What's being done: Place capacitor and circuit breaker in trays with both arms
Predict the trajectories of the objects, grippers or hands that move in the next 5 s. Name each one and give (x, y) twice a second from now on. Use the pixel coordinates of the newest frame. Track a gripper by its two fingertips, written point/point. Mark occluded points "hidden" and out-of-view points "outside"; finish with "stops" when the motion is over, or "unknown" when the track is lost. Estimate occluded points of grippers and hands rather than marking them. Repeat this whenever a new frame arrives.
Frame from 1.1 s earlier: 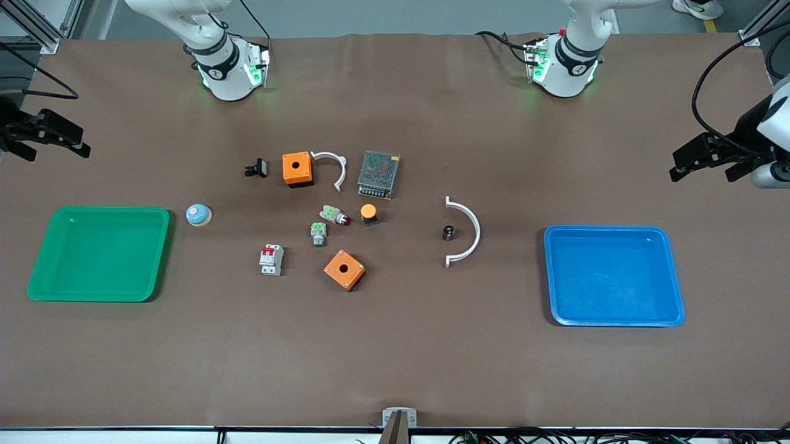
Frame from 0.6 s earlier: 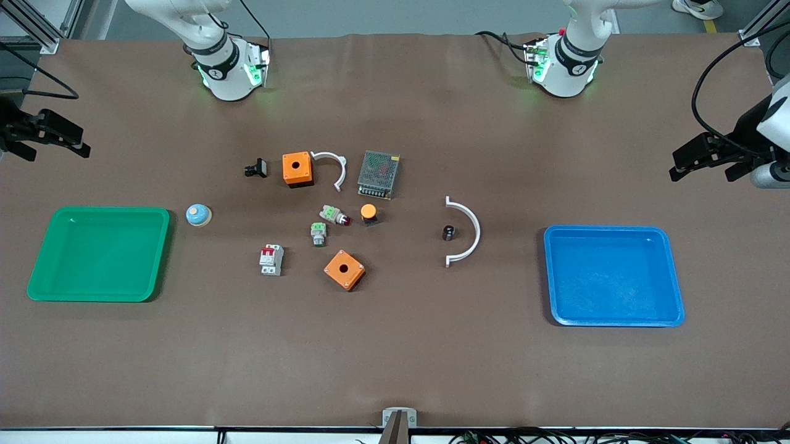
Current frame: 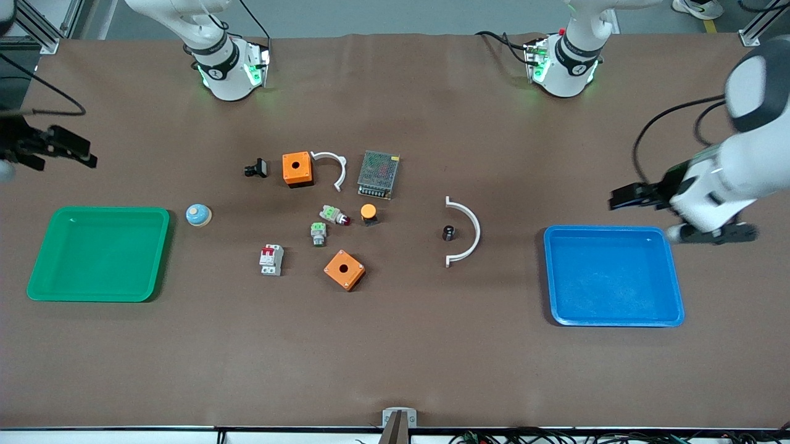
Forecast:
white circuit breaker with red switches: (272, 259) (272, 259) (272, 259) (272, 259) (272, 259) (272, 259) (259, 259) (214, 261) (173, 259) (133, 256) (99, 253)
small black capacitor: (448, 232) (448, 232) (448, 232) hidden hidden hidden hidden (511, 234) (536, 245) (570, 259) (600, 272)
robot's left gripper: (613, 206)/(655, 205) (497, 242)/(534, 235) (445, 260)/(477, 248) (436, 241)/(467, 232) (435, 236)/(462, 228) (442, 234)/(455, 231) (443, 237)/(454, 234) (493, 237)/(506, 234) (569, 250)/(583, 248) (604, 264)/(617, 262) (600, 275)/(612, 273)
robot's right gripper: (46, 166)/(94, 164) (83, 210)/(127, 208) (163, 226)/(202, 230) (222, 250)/(258, 253) (251, 261)/(284, 264) (255, 261)/(287, 264) (265, 262)/(280, 263) (230, 263)/(244, 265) (114, 255)/(128, 257) (84, 251)/(98, 252) (95, 256)/(108, 257)

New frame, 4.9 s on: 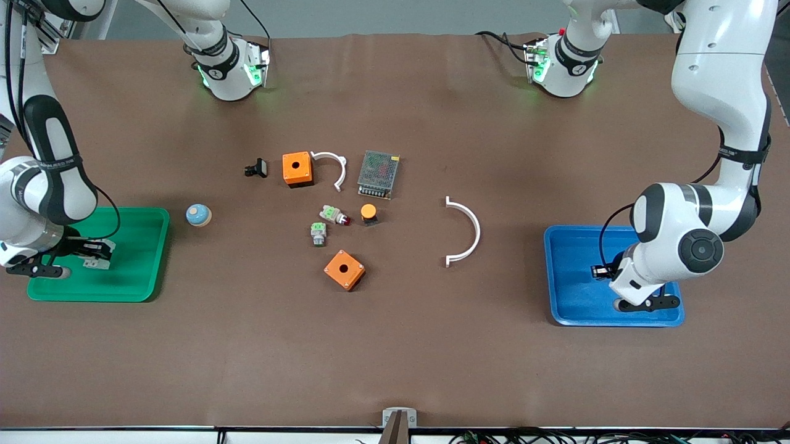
robot's left gripper: (598, 275)/(611, 273) (603, 274)/(615, 273) (600, 275)/(612, 274) (599, 277)/(621, 275) (625, 231)/(667, 228) (635, 183)/(681, 182) (646, 167)/(696, 166) (654, 172)/(705, 170) (662, 172)/(715, 170) stops
robot's right gripper: (94, 255)/(107, 256) (90, 254)/(109, 255) (71, 262)/(105, 263) (84, 259)/(120, 262) (94, 227)/(135, 230) (71, 212)/(114, 215) (63, 214)/(107, 217) (56, 211)/(101, 214) (46, 184)/(92, 186) (38, 163)/(85, 165) (29, 153)/(78, 155)

